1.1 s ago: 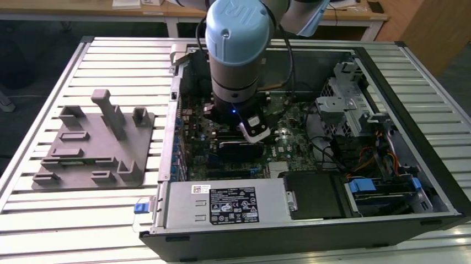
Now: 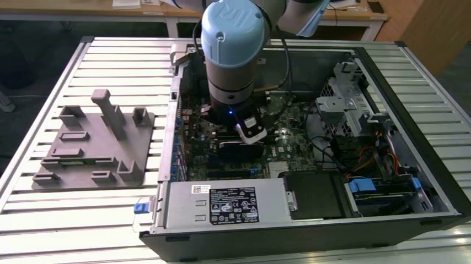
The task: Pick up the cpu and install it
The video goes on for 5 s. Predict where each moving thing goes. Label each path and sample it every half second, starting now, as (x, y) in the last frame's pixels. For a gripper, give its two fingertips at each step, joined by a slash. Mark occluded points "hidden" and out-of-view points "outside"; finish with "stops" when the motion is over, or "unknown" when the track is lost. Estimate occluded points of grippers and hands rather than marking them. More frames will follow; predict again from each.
gripper: (231, 131)/(230, 131) (230, 132)/(230, 132) (230, 132)/(230, 132) (230, 130)/(230, 130) (230, 127)/(230, 127) (230, 127)/(230, 127) (231, 129)/(231, 129) (232, 129)/(232, 129) (235, 128)/(235, 128) (237, 126)/(237, 126) (239, 124)/(239, 124)

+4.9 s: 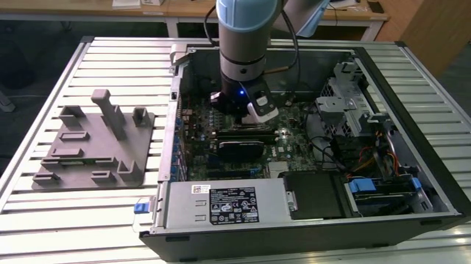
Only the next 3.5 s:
gripper: (238, 124)/(238, 124) (242, 124)/(242, 124) (247, 124)/(246, 124) (248, 122)/(248, 122) (249, 120)/(248, 120) (249, 118)/(248, 118) (249, 116)/(249, 116) (249, 115)/(249, 115)

